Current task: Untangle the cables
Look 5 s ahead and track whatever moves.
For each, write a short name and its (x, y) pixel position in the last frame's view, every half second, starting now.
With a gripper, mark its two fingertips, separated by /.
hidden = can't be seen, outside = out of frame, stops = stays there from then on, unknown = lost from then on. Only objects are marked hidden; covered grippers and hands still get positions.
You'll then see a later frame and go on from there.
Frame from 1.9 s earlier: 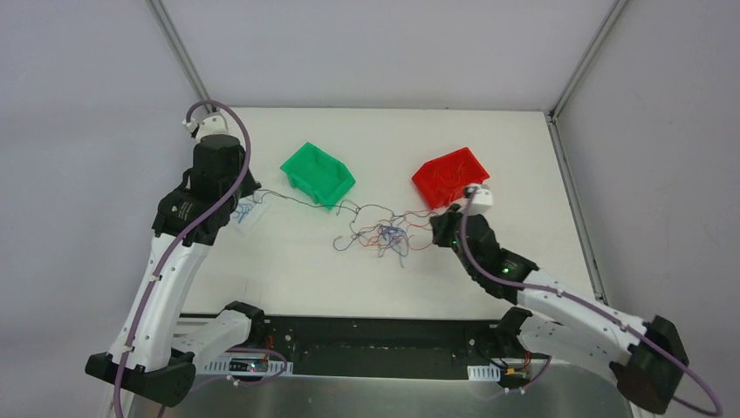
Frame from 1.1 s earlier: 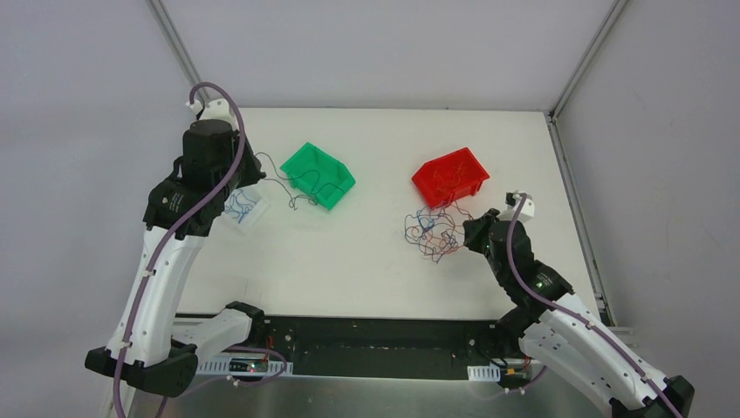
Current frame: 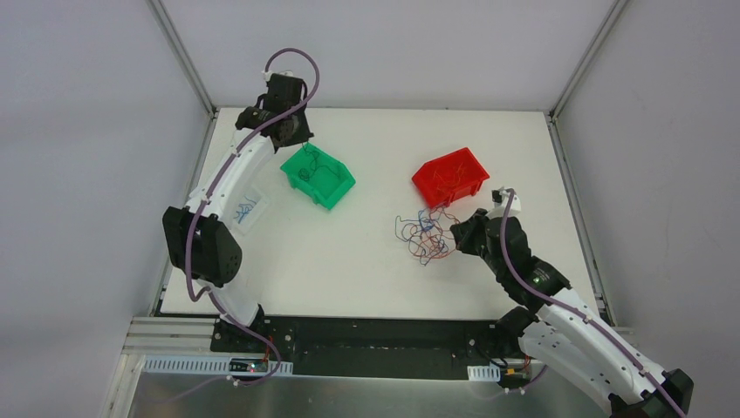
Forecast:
black cable: (423, 234) (422, 236) (419, 237) (391, 232) (369, 232) (365, 232) (365, 232) (365, 232) (364, 229) (356, 232) (355, 233)
blue cable: (427, 229) (424, 229) (424, 230) (407, 232) (410, 235) (412, 237) (415, 237) (418, 236) (422, 234) (397, 235) (395, 236)
orange cable: (436, 234) (435, 236) (430, 239) (401, 242) (375, 247) (372, 248) (373, 248) (373, 248) (375, 247) (365, 245) (364, 245)
clear plastic tray: (240, 207) (240, 207) (240, 207) (240, 207) (228, 198) stops
robot's left gripper: (302, 136)/(303, 136) (300, 145)/(301, 145) (297, 156)/(311, 153) (295, 151)/(327, 144) (318, 204)/(347, 204) (334, 220)/(361, 222) (346, 225)/(369, 224) (356, 223)/(368, 222) (353, 221)/(353, 221) (330, 210)/(331, 210) (336, 213)/(336, 213)
robot's right gripper: (453, 226)/(453, 226) (451, 228)/(451, 228) (444, 232)/(444, 232) (403, 227)/(403, 227) (387, 226)/(405, 226) (399, 242)/(416, 242) (418, 225)/(437, 229) (423, 224)/(443, 240) (443, 229)/(443, 229) (462, 203)/(480, 231) (414, 222)/(431, 248)

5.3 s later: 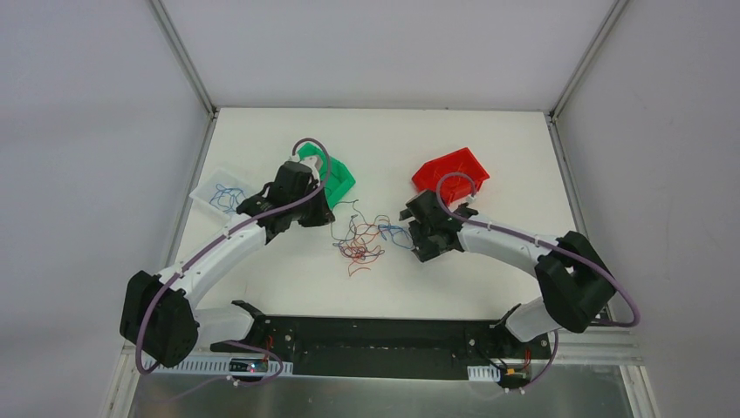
black cable: (355, 233) (354, 233) (355, 233) (349, 234) (342, 235) (334, 237) (333, 242) (336, 245) stops
blue cable: (395, 236) (392, 226) (424, 229) (458, 228) (482, 229) (486, 233) (483, 235) (453, 227) (423, 218) (409, 216) (402, 219)
orange cable: (364, 245) (364, 244) (376, 247) (380, 246) (384, 244) (389, 244) (391, 249) (386, 249) (382, 250) (379, 251) (376, 253)
robot's left gripper: (334, 217)/(334, 217) (332, 220)/(332, 220) (327, 218)/(328, 218) (310, 221)/(310, 221) (299, 219)/(299, 219) (256, 225)/(256, 224) (276, 223)/(276, 223) (311, 215)/(335, 213) (345, 186)/(368, 195) (359, 175)/(381, 185) (384, 180)/(399, 191)
robot's right gripper: (403, 220)/(414, 248) (406, 220)/(408, 235) (445, 227)/(445, 227) (523, 220)/(523, 220) (539, 214)/(539, 214) (571, 217)/(571, 217) (558, 209)/(558, 209) (481, 183)/(481, 183) (438, 171)/(438, 171) (418, 185)/(418, 185) (408, 189)/(408, 189)

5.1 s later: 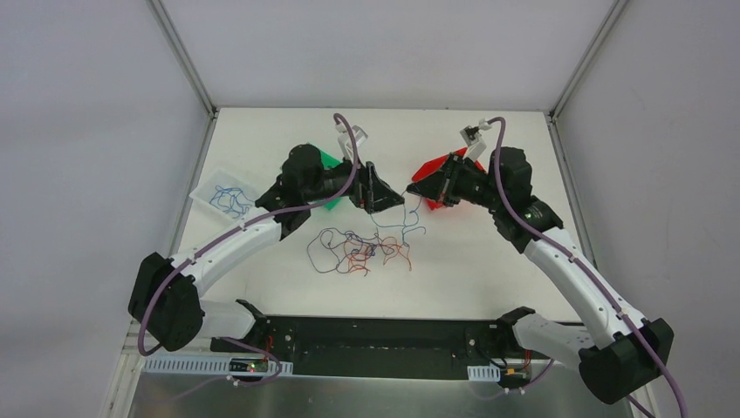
blue cable: (401, 219) (400, 210) (399, 200) (389, 191) (337, 184) (286, 178) (262, 177) (245, 177) (231, 178) (230, 185) (230, 191)
orange cable: (376, 253) (374, 252) (373, 250) (373, 249) (382, 245) (392, 241) (396, 240) stops
robot's left gripper: (391, 186)/(404, 197) (414, 214)/(417, 218) (408, 209)/(408, 210) (406, 197)/(407, 197) (404, 199)/(404, 199) (315, 177)/(315, 177) (247, 174)/(247, 174) (232, 164)/(232, 164) (238, 173)/(238, 173) (232, 178)/(232, 178) (225, 184)/(225, 184)
robot's right gripper: (408, 187)/(408, 187) (406, 182)/(406, 182) (412, 194)/(427, 198) (405, 243)/(418, 240) (398, 238)/(398, 238) (433, 227)/(433, 227) (448, 231)/(448, 231) stops

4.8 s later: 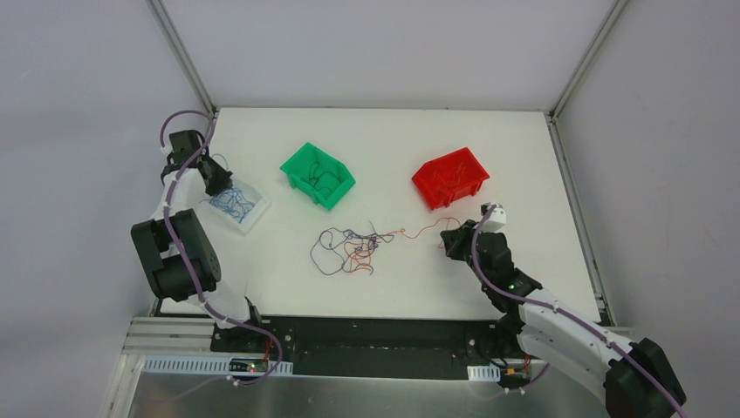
black cable: (343, 248) (343, 248) (343, 248) (350, 244) (371, 235) (406, 223) (391, 227) (400, 229) (418, 231) (415, 231) (406, 234)
orange cable: (400, 239) (400, 239) (399, 240) (396, 226) (397, 201) (415, 188) (410, 188) (432, 181) (454, 186) (453, 182) (457, 179)
robot's left gripper: (229, 184)/(229, 183) (237, 200)/(238, 199) (229, 198)/(242, 179) (236, 185)/(258, 159) (314, 192)/(340, 189) (371, 177)/(391, 192) (396, 199)/(398, 200) (376, 214)/(376, 215) (391, 202)/(401, 211) (407, 212)/(421, 223) (390, 238)/(390, 238)
robot's right gripper: (443, 232)/(443, 232) (443, 230)/(443, 230) (443, 233)/(443, 233) (426, 214)/(426, 214) (423, 144)/(423, 144) (413, 137)/(413, 137) (415, 133)/(415, 133) (470, 129)/(470, 129) (477, 114)/(477, 114) (482, 104)/(482, 104) (507, 90)/(507, 90)

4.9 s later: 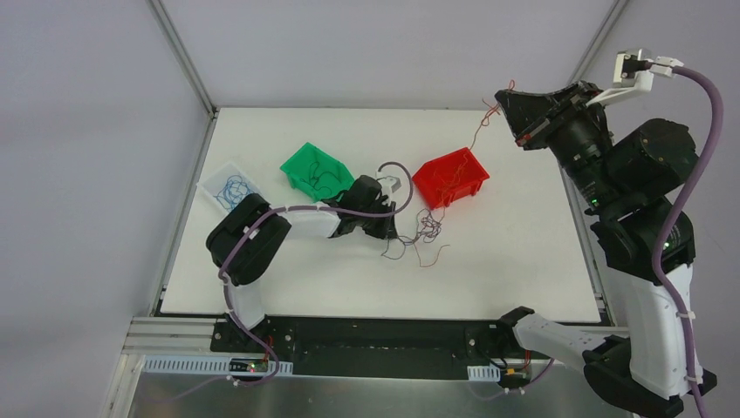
black cable: (412, 234) (369, 234) (340, 231) (340, 231) (339, 232) (337, 233) (337, 234) (354, 234) (347, 235) (354, 236) (355, 233)
orange cable: (458, 177) (453, 194) (402, 232) (397, 231) (394, 231) (397, 232) (420, 234) (461, 230) (469, 232) (470, 232) (459, 232)
robot's left gripper: (395, 234)/(398, 235) (336, 217)/(337, 217) (321, 214)/(321, 214) (322, 212)/(322, 212) (318, 220)/(318, 220) (314, 222)/(315, 222) (295, 222)/(296, 222) (275, 221)/(275, 221) (243, 217)/(244, 217) (269, 217)/(270, 217) (287, 194)/(288, 194)
robot's right gripper: (502, 91)/(502, 91) (520, 127)/(520, 127) (460, 217)/(485, 224) (409, 233)/(440, 241) (390, 215)/(406, 228) (379, 216)/(388, 223) (424, 214)/(424, 214) (494, 204)/(494, 204) (512, 210)/(512, 210) (494, 197)/(494, 197) (437, 201)/(457, 211)

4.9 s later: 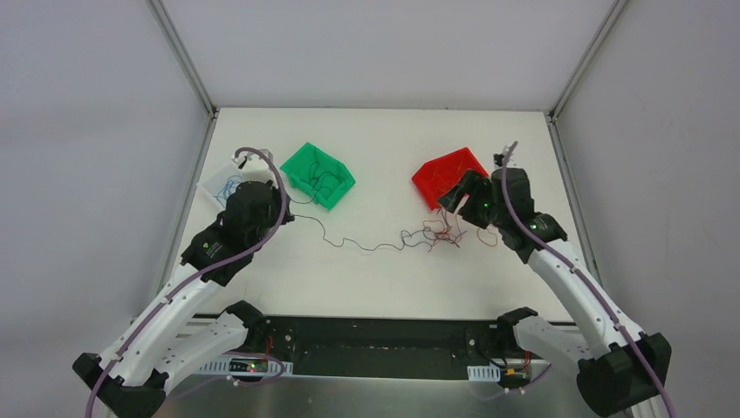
black cable: (355, 234) (353, 226) (344, 215) (333, 206) (298, 216) (303, 214) (334, 211) (342, 226) (335, 253) (332, 263) (333, 265)
robot's left gripper: (287, 196)/(287, 196) (294, 186)/(294, 186) (269, 177)/(269, 177) (217, 174)/(218, 174) (219, 168)/(219, 168) (307, 177)/(307, 178) (318, 164)/(319, 164) (327, 193)/(327, 193) (322, 223)/(354, 231) (318, 239)/(350, 250) (320, 249)/(348, 260)
robot's right gripper: (441, 199)/(460, 209) (419, 232)/(445, 238) (441, 237)/(450, 239) (474, 229)/(474, 229) (482, 232)/(482, 232) (465, 228)/(465, 228) (448, 221)/(467, 232) (448, 215)/(468, 226) stops

